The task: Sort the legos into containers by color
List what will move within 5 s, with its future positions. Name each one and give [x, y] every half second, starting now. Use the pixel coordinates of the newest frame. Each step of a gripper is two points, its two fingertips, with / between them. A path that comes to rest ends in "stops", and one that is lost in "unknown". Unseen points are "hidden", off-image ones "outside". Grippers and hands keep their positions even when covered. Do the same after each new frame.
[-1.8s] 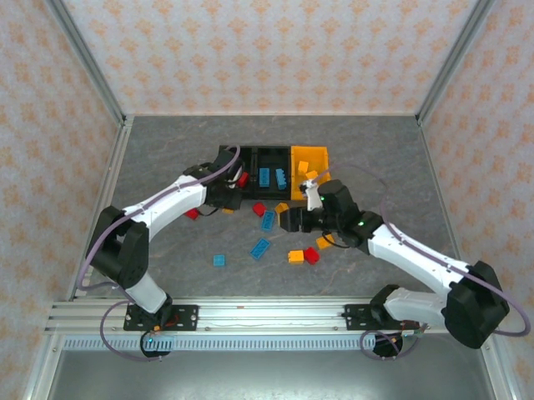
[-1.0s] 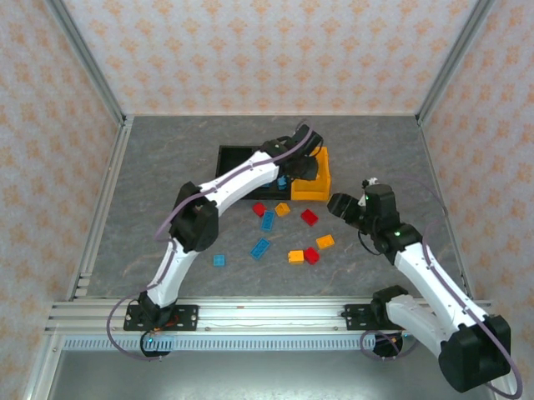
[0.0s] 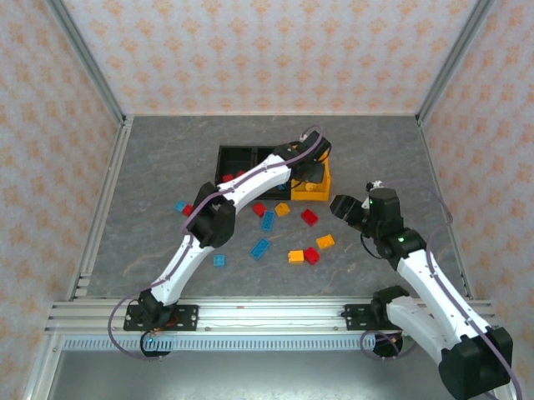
red lego brick: [309, 217] hidden hidden hidden hidden hidden hidden hidden hidden [232, 166] [232, 166]
robot's left gripper: [303, 172]/[316, 174] [278, 176]/[295, 178] [240, 207]/[256, 206] [240, 206]/[256, 204] [240, 207]/[256, 205] [206, 207]/[220, 200] [193, 212]/[206, 202] [191, 216]/[204, 206] [190, 218]/[203, 208] [195, 222]/[209, 213] [224, 223]/[240, 219]
robot's right gripper: [335, 202]/[351, 210] [323, 209]/[340, 215] [305, 210]/[324, 212] [294, 215]/[311, 214] [299, 214]/[305, 213] [277, 180]/[284, 180] [237, 168]/[244, 167] [224, 165]/[232, 165] [222, 165]/[235, 165] [234, 163]/[251, 162] [274, 208]/[292, 207]

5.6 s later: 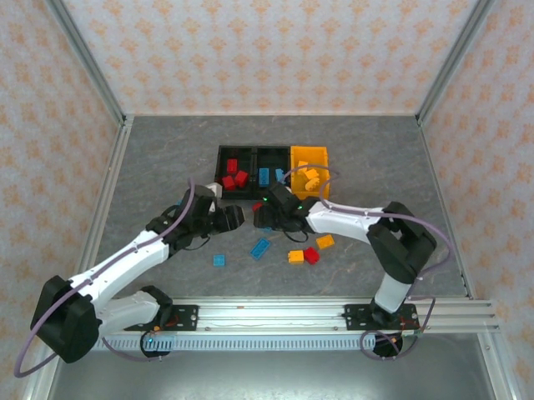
long blue lego brick: [268, 220] hidden hidden hidden hidden hidden hidden [273, 177] stops
robot's left gripper: [226, 219]/[241, 215] [221, 225]/[236, 221] [223, 222]/[238, 217] [227, 215]/[241, 210] [225, 211]/[239, 205] [223, 212]/[236, 205] [222, 212]/[236, 205] [211, 218]/[227, 211] [188, 221]/[207, 209] [182, 216]/[199, 202] [187, 213]/[195, 207]
robot's right gripper: [260, 220]/[279, 222] [263, 223]/[276, 224] [271, 218]/[279, 219] [272, 189]/[280, 190] [265, 171]/[272, 171] [265, 175]/[273, 175] [263, 171]/[278, 172] [266, 171]/[282, 171] [282, 197]/[299, 198] [284, 198]/[300, 199] [286, 199]/[303, 201]

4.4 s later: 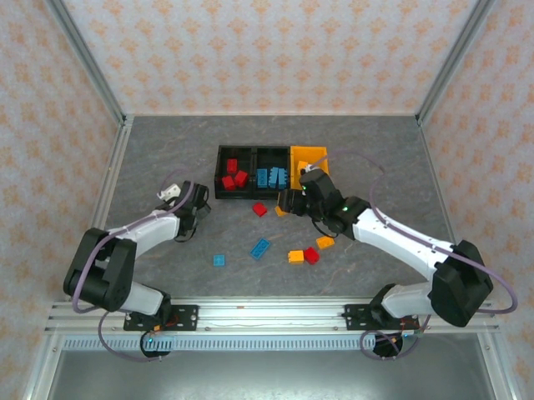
robot's left gripper: [180, 219]/[198, 206] [186, 213]/[197, 206] [186, 208]/[193, 204] [201, 174]/[207, 169] [231, 159]/[238, 156] [233, 162]/[245, 158] [222, 165]/[237, 159] [179, 190]/[199, 181] [168, 217]/[186, 205] [172, 213]/[183, 204] [186, 208]/[193, 204]
robot's right gripper: [283, 198]/[300, 199] [286, 199]/[302, 201] [286, 198]/[303, 200] [287, 197]/[304, 199] [291, 199]/[307, 202] [292, 201]/[308, 204] [292, 201]/[308, 203] [271, 203]/[288, 203] stops

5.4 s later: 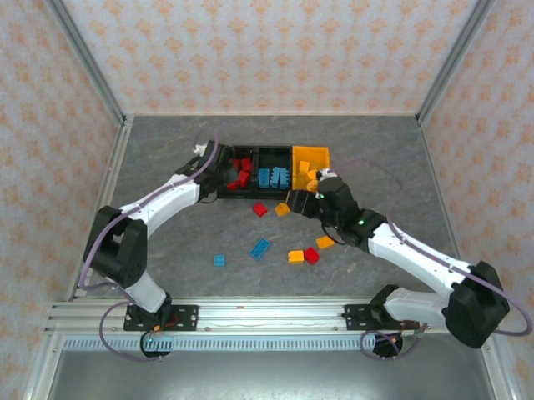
orange lego brick: [325, 242] [325, 242] [325, 242] [325, 242] [325, 242] [325, 242] [325, 242] [325, 242] hidden [305, 184] [304, 185]
robot's left gripper: [221, 175]/[229, 171] [266, 163]/[275, 161] [271, 161]/[282, 159] [262, 164]/[277, 162] [248, 196]/[264, 195] [244, 209]/[259, 208] [244, 213]/[259, 212] [243, 215]/[258, 213] [240, 210]/[255, 207] [235, 210]/[250, 207] [231, 211]/[246, 208]
robot's right gripper: [291, 196]/[308, 199] [302, 198]/[319, 203] [304, 198]/[321, 203] [304, 197]/[322, 202] [312, 207]/[333, 218] [319, 231]/[339, 246] [322, 237]/[334, 246] [322, 218]/[330, 224] [318, 167]/[327, 174] [305, 171]/[315, 177] [301, 167]/[314, 173]

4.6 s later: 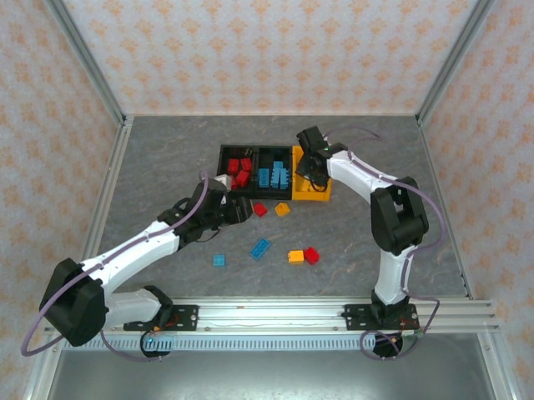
small blue lego brick: [219, 260] [219, 260] [219, 260] hidden hidden hidden hidden hidden hidden [265, 162] [265, 162]
robot's left gripper: [235, 210]/[249, 206] [229, 213]/[245, 210] [212, 237]/[231, 233] [214, 261]/[227, 259] [239, 221]/[246, 221] [266, 167]/[273, 167] [272, 155]/[280, 156] [267, 159]/[281, 160] [256, 174]/[272, 175] [227, 206]/[244, 206] [222, 206]/[239, 205]
robot's right gripper: [304, 172]/[315, 177] [302, 165]/[315, 172] [289, 196]/[305, 198] [287, 204]/[303, 206] [291, 199]/[306, 201] [302, 206]/[316, 211] [310, 203]/[323, 208] [310, 204]/[323, 210] [306, 209]/[323, 215] [283, 211]/[303, 211] [275, 212]/[294, 209]

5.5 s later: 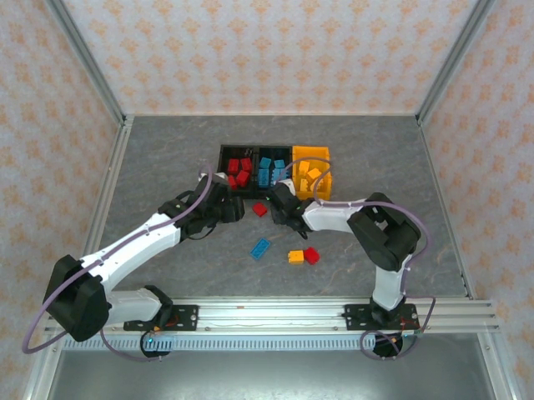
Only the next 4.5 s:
robot's left gripper: [222, 208]/[239, 206] [226, 208]/[242, 206] [232, 206]/[248, 203] [234, 208]/[250, 205] [234, 210]/[249, 207] [239, 215]/[254, 212] [251, 231]/[269, 234] [252, 244]/[264, 249] [260, 224]/[268, 226] [270, 171]/[277, 172]
robot's right gripper: [278, 211]/[290, 208] [277, 209]/[287, 207] [294, 174]/[304, 174] [302, 160]/[312, 163] [298, 156]/[314, 161] [303, 158]/[319, 163] [303, 203]/[320, 206] [300, 215]/[315, 216] [302, 214]/[317, 216] [304, 213]/[318, 216]

